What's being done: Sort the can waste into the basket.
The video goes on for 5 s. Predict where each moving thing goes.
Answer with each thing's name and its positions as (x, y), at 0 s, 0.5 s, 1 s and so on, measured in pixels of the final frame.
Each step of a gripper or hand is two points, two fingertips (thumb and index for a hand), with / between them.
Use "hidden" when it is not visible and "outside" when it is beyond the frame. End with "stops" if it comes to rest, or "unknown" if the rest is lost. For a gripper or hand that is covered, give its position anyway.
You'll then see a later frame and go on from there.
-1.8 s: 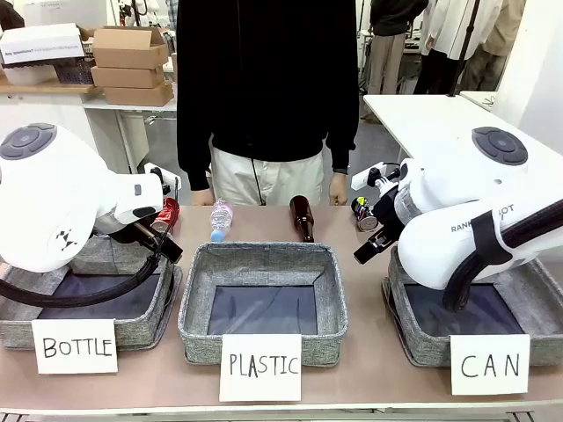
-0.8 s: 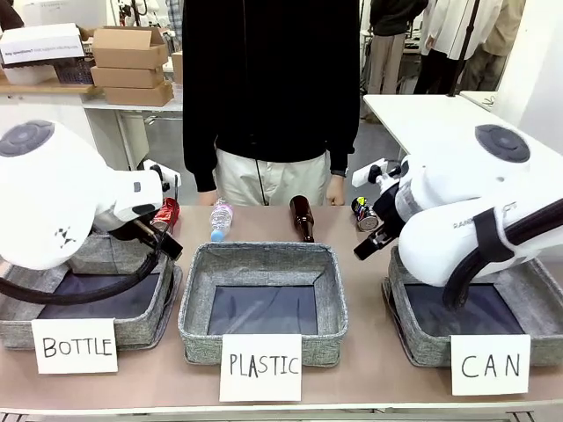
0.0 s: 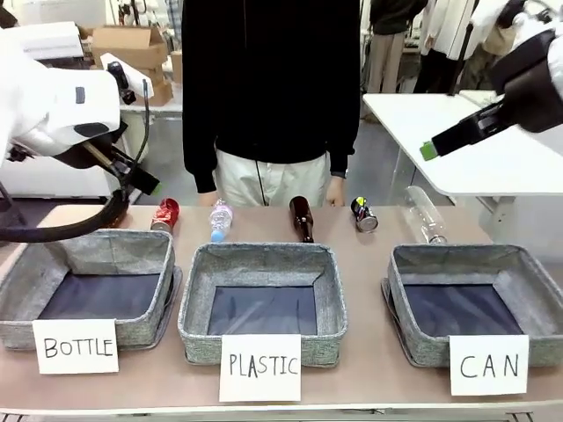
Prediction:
small plastic bottle with pink label: (221, 220) (221, 220) (230, 191) (245, 142) (259, 94) (255, 165) (251, 237) (246, 308) stops
hand on the left: (219, 210)/(212, 218) (219, 209)/(212, 217) (226, 180)/(224, 189) (237, 133)/(243, 143) (249, 86)/(263, 97) (250, 146)/(251, 161) (252, 205)/(240, 226) (253, 265)/(228, 291) (232, 167)/(226, 177) (211, 208)/(204, 217) (208, 211)/(201, 219)
hand on the right: (326, 205)/(333, 209) (326, 205)/(333, 209) (325, 205)/(333, 209) (325, 205)/(333, 210) (325, 206)/(333, 210) (326, 204)/(333, 208) (327, 203)/(333, 206) (327, 201)/(333, 204) (320, 203)/(327, 207) (311, 202)/(318, 207) (311, 202)/(318, 207)
robot's left gripper: (158, 188)/(124, 161) (129, 122)/(117, 121) (57, 91)/(75, 121) (58, 86)/(79, 114) stops
robot's right gripper: (467, 136)/(426, 151) (460, 178)/(445, 156) (486, 182)/(494, 133) (485, 191)/(486, 147) (419, 161)/(390, 146) (443, 178)/(406, 179) (426, 174)/(392, 175) (384, 186)/(355, 190) (381, 208)/(352, 210) (376, 215)/(353, 217) (367, 217)/(362, 217)

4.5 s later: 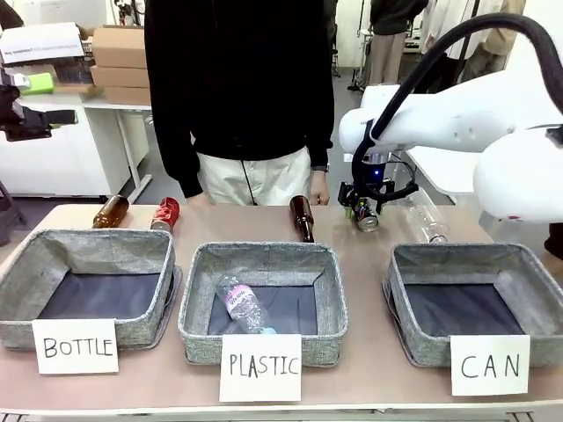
crushed black can: (364, 215) (364, 215) (367, 213) (383, 193) (436, 204) (479, 239) (467, 272) (444, 296) (435, 298) stops
dark brown glass bottle: (303, 218) (303, 218) (303, 218) (284, 182) (267, 89) (255, 26) (217, 77) (146, 203) (103, 294) (106, 295) (112, 299)
hand on the left: (211, 208)/(204, 217) (208, 211)/(201, 219) (217, 210)/(209, 218) (220, 209)/(213, 218) (232, 190)/(230, 200) (244, 116)/(250, 128) (221, 73)/(231, 92) (153, 203)/(145, 215) (109, 268)/(71, 274) (210, 210)/(196, 219) (211, 207)/(204, 215)
hand on the right: (311, 202)/(318, 207) (311, 202)/(318, 207) (293, 207)/(312, 216) (270, 179)/(289, 191) (266, 84)/(267, 102) (273, 25)/(264, 47) (292, 110)/(294, 124) (318, 201)/(324, 204) (317, 201)/(323, 205) (311, 205)/(318, 210) (308, 204)/(315, 208)
robot's right gripper: (376, 215)/(353, 217) (367, 217)/(362, 217) (371, 215)/(362, 216) (374, 206)/(365, 207) (437, 181)/(430, 183) (475, 266)/(471, 270) (471, 246)/(460, 254) (470, 243)/(459, 253) (461, 224)/(446, 225) (419, 147)/(426, 120) (430, 154)/(433, 131)

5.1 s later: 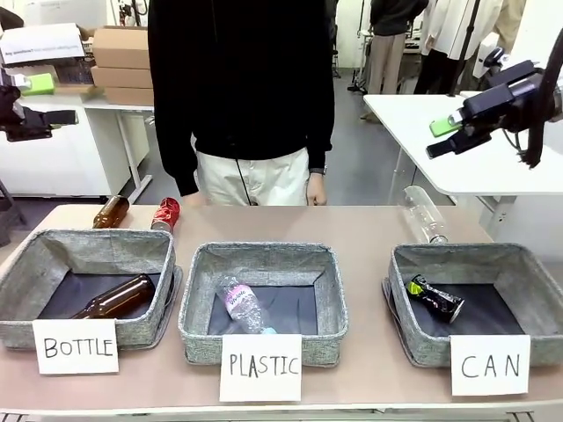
large clear plastic bottle: (424, 216) (424, 216) (424, 216) (423, 217) (331, 148) (274, 57) (269, 145) (265, 268) (271, 281) (278, 295) (279, 298)
crushed red can: (165, 217) (165, 217) (165, 217) (165, 217) (165, 217) (165, 217) (165, 217) (164, 217) (163, 217) (162, 217) (150, 185)
hand on the left: (205, 209)/(198, 217) (206, 211)/(199, 219) (211, 210)/(204, 218) (221, 209)/(213, 217) (225, 208)/(217, 217) (222, 209)/(215, 218) (219, 209)/(212, 217) (217, 208)/(210, 217) (214, 209)/(207, 217) (211, 210)/(204, 218) (204, 210)/(197, 218)
hand on the right: (308, 203)/(315, 207) (305, 203)/(312, 208) (307, 202)/(314, 207) (372, 212)/(398, 214) (328, 149)/(331, 156) (292, 45)/(273, 68) (282, 124)/(281, 149) (273, 236)/(290, 253) (291, 220)/(303, 232) (308, 205)/(315, 211) (301, 203)/(308, 207)
robot's left gripper: (57, 86)/(78, 114) (57, 86)/(78, 114) (98, 122)/(97, 141) (139, 172)/(114, 177) (143, 181)/(116, 185) (178, 194)/(149, 197) (185, 206)/(154, 210) (179, 215)/(154, 218) (175, 219)/(160, 221) (175, 220)/(160, 222) (166, 188)/(151, 190)

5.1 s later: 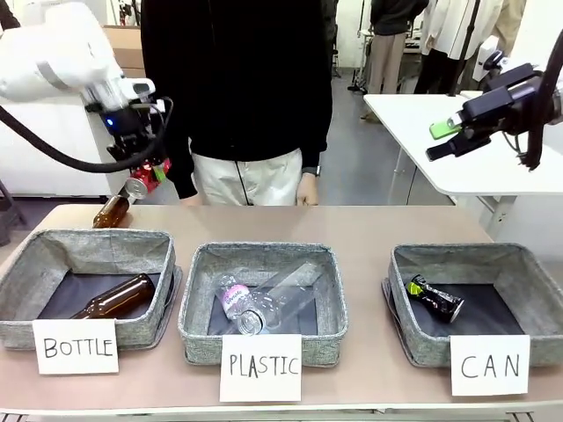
crushed black can: (435, 298) (435, 298) (435, 298) (435, 298) (435, 298) (435, 298) (435, 298) (435, 298) (442, 296) (452, 294) (454, 294)
crushed red can: (147, 177) (122, 206) (148, 188) (306, 157) (384, 205) (434, 249) (441, 254) (473, 243) (475, 276) (468, 320) (467, 329)
amber glass bottle: (108, 216) (108, 216) (108, 216) (107, 218) (137, 207) (231, 103) (250, 46) (246, 50) stops
hand on the left: (202, 210)/(195, 218) (201, 210)/(194, 218) (208, 209)/(201, 217) (138, 219)/(107, 221) (155, 208)/(128, 209) (231, 94)/(236, 108) (241, 30)/(255, 52) (237, 35)/(251, 57) (235, 36)/(249, 57) (234, 35)/(249, 56) (230, 29)/(248, 53)
hand on the right: (298, 203)/(305, 207) (310, 203)/(317, 207) (300, 206)/(307, 211) (315, 207)/(322, 212) (316, 205)/(323, 209) (311, 202)/(318, 207) (318, 204)/(325, 208) stops
robot's left gripper: (163, 178)/(149, 180) (138, 217)/(129, 216) (164, 194)/(155, 193) (308, 153)/(305, 143) (398, 233)/(401, 221) (445, 261)/(436, 253) (455, 265)/(444, 258) (497, 245)/(476, 233) (495, 254)/(471, 239) (432, 216)/(402, 209) (321, 73)/(294, 101)
robot's right gripper: (430, 157)/(433, 134) (430, 157)/(433, 134) (433, 151)/(436, 130) outside/(561, 170) outside outside outside outside outside outside (471, 133)/(457, 106)

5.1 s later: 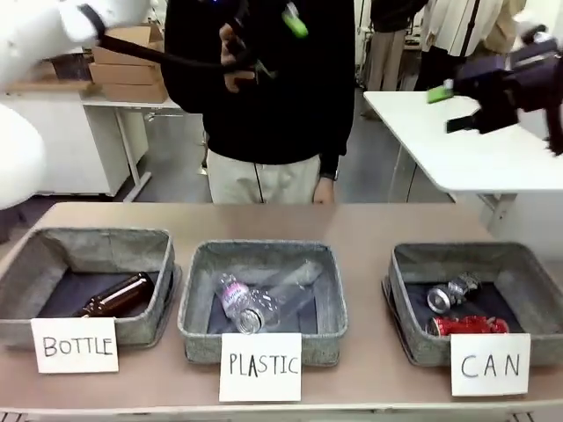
amber glass bottle: (244, 46) (246, 26) (247, 34) (247, 38) (242, 45) (216, 81) (111, 202) (87, 280) (84, 293) stops
hand on the left: (230, 27)/(247, 53) (238, 4)/(252, 23) (239, 12)/(252, 32) (239, 17)/(252, 37) (233, 24)/(246, 45) (208, 64)/(215, 84) (111, 196)/(92, 201) (89, 281)/(61, 280) (175, 159)/(166, 172) (199, 210)/(192, 218) (205, 211)/(198, 219)
hand on the right: (314, 204)/(321, 210) (314, 204)/(321, 210) (312, 204)/(319, 210) (312, 205)/(319, 210) (313, 205)/(320, 210) (315, 204)/(322, 210) (316, 203)/(322, 207) (314, 202)/(320, 205) (306, 203)/(313, 207) (302, 204)/(309, 208) (307, 204)/(314, 209)
robot's left gripper: (306, 45)/(282, 81) outside/(224, 27) outside/(236, 42) (204, 9)/(187, 61) (169, 67)/(145, 115) (179, 92)/(153, 135) stops
robot's right gripper: (451, 131)/(434, 102) (416, 133)/(394, 104) (417, 132)/(394, 103) (425, 121)/(403, 87) (428, 106)/(408, 71) stops

